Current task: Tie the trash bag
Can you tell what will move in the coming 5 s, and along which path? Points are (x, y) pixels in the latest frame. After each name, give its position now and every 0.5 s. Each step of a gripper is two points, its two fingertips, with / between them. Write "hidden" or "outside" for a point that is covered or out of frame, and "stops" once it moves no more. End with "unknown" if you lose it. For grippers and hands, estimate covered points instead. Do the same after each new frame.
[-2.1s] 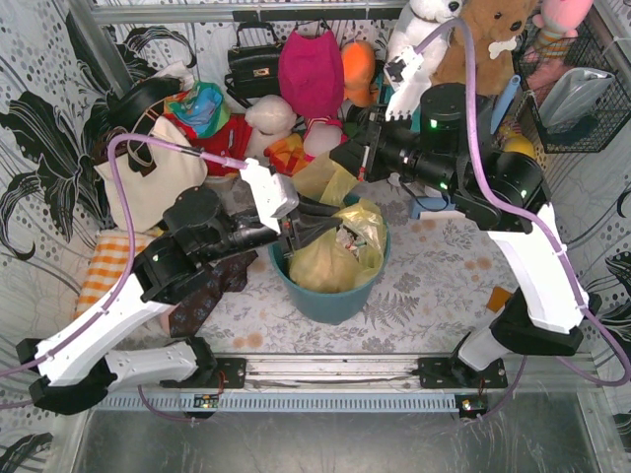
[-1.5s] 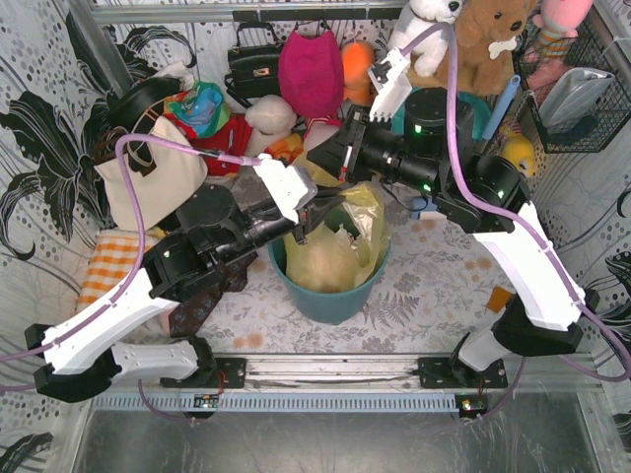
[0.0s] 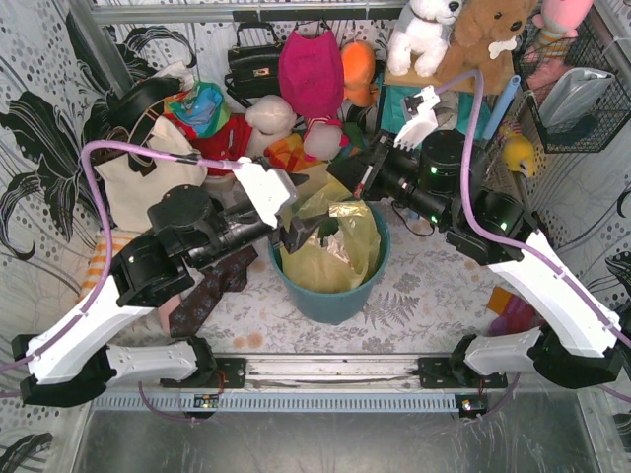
robot's left gripper: (308, 177)/(330, 213) (301, 177)/(319, 215) (295, 174)/(309, 216) (295, 157)/(305, 205) (315, 179)/(314, 223) (315, 182)/(311, 228) (328, 180)/(328, 223) (319, 169)/(327, 206) (324, 202)/(324, 202) (318, 192)/(318, 192) (318, 195)/(318, 195)
robot's right gripper: (330, 165)/(330, 165) (329, 155)/(329, 155) (328, 155)/(328, 155) (324, 159)/(324, 159) (309, 147)/(309, 147) (299, 146)/(299, 146) (289, 142)/(289, 142) (288, 144)/(288, 144) (293, 142)/(295, 142) (381, 183)/(410, 164) (389, 233)/(419, 190)

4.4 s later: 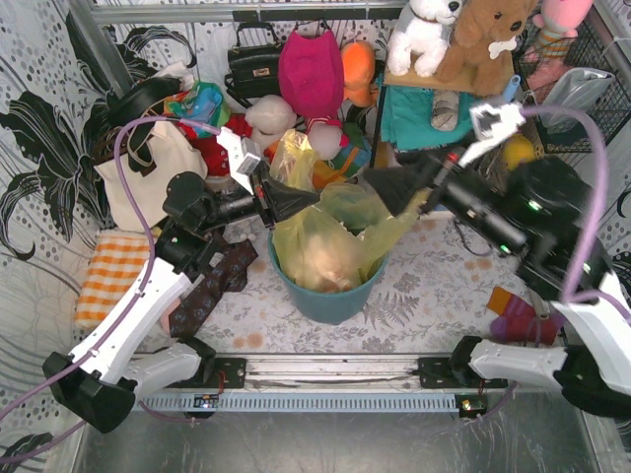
yellow plastic trash bag: (333, 223) (331, 224) (327, 224) (329, 228) (328, 228) (321, 237) (318, 248) stops
robot's left gripper: (319, 192)/(319, 192) (318, 195)/(318, 195) (320, 202)/(320, 202) (321, 210)/(321, 210) (326, 203)/(326, 203) (333, 217)/(333, 217) (317, 248)/(317, 248) (314, 250)/(314, 250) (313, 246)/(313, 246) (303, 226)/(309, 249) (265, 183)/(285, 216)
robot's right gripper: (365, 170)/(394, 156) (388, 223)/(420, 183) (367, 236)/(390, 192) (367, 204)/(394, 173) (368, 197)/(368, 197) (296, 214)/(296, 214) (291, 228)/(290, 212) (343, 192)/(351, 169) (322, 225)/(333, 208) (327, 214)/(327, 214) (330, 213)/(330, 213)

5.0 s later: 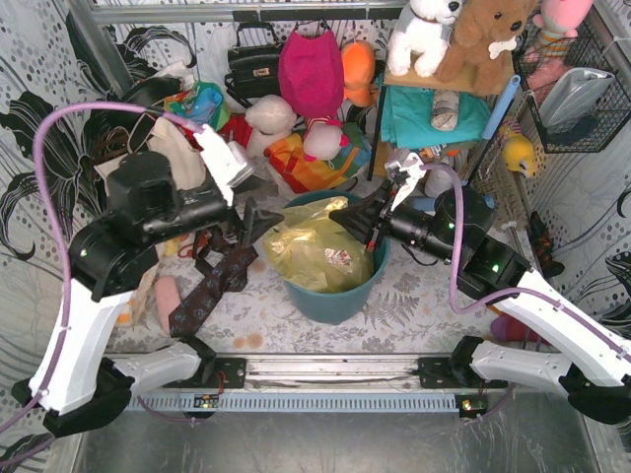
robot's left gripper: (264, 183)/(284, 216) (273, 196)/(281, 249) (310, 204)/(311, 230) (328, 210)/(328, 210) (325, 213)/(325, 213) (318, 185)/(318, 185) (323, 181)/(323, 181) (323, 181)/(323, 181) (320, 187)/(320, 187) (320, 199)/(320, 199) (317, 204)/(317, 204)
robot's right gripper: (330, 213)/(330, 213) (332, 212)/(332, 212) (329, 213)/(329, 213) (327, 200)/(327, 200) (344, 194)/(344, 194) (336, 210)/(336, 210) (317, 222)/(317, 222) (297, 235)/(297, 235) (316, 222)/(316, 222) (325, 215)/(325, 215) (324, 196)/(324, 196)

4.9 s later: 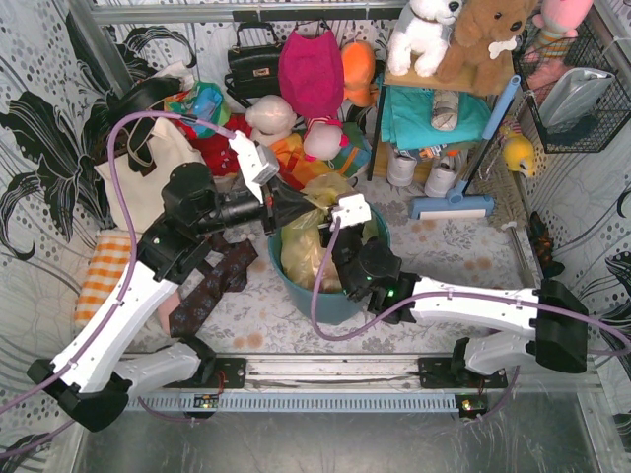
yellow plastic trash bag: (325, 235) (321, 235) (321, 233) (320, 232) (318, 232) (318, 233) (316, 234) (313, 237) (313, 240) stops
robot's left gripper: (317, 202)/(317, 202) (313, 213)/(313, 213) (300, 210)/(308, 226) (268, 183)/(297, 209) (284, 190)/(303, 221) (299, 217)/(299, 217) (300, 238)/(300, 238) (300, 244)/(302, 252) (271, 209)/(287, 236) (283, 203)/(296, 227) (299, 235)/(299, 235)
robot's right gripper: (325, 197)/(325, 197) (310, 198)/(310, 198) (317, 191)/(317, 191) (315, 193)/(315, 193) (311, 197)/(311, 197) (311, 202)/(311, 202) (303, 198)/(303, 198) (293, 207)/(293, 207) (292, 215)/(292, 215) (293, 218)/(293, 218) (295, 207)/(295, 207)

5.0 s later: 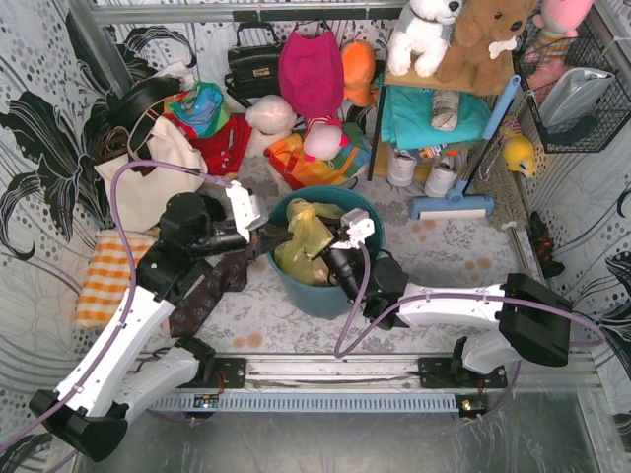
yellow plastic trash bag: (311, 244) (311, 246) (311, 246) (308, 244) (306, 242) (302, 240) (298, 238) stops
teal trash bin: (324, 250) (325, 250) (324, 249) (320, 248) (316, 246) (314, 246) stops
robot's left gripper: (299, 234)/(299, 234) (303, 251)/(303, 251) (298, 241)/(301, 256) (280, 220)/(292, 245) (304, 247)/(304, 248) (298, 251)/(302, 268) (269, 214)/(282, 235) (256, 179)/(265, 189) (255, 201)/(269, 216) (272, 223)/(273, 225) (283, 250)/(283, 250)
robot's right gripper: (295, 207)/(295, 207) (292, 205)/(292, 205) (291, 222)/(291, 222) (286, 223)/(286, 223) (280, 207)/(280, 207) (280, 207)/(280, 207) (274, 212)/(274, 212) (272, 216)/(272, 216) stops

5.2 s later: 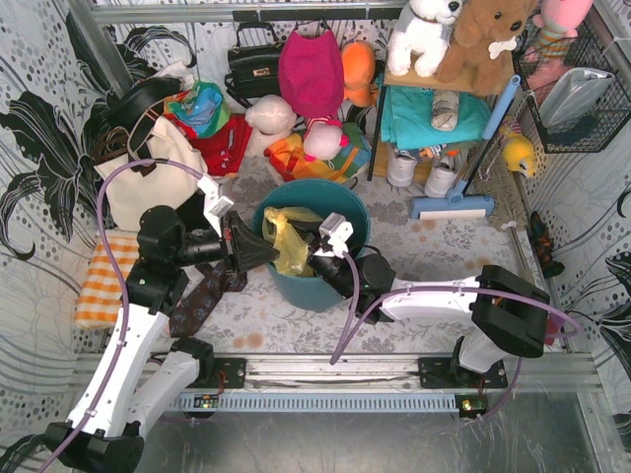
robot's left gripper: (284, 254)/(284, 254) (280, 246)/(283, 255) (262, 237)/(273, 261) (250, 213)/(261, 222) (232, 199)/(238, 194) (251, 209)/(254, 204) (254, 224)/(258, 218) (259, 229)/(264, 223) stops
robot's right gripper: (267, 214)/(267, 214) (263, 220)/(263, 220) (262, 224)/(262, 224) stops

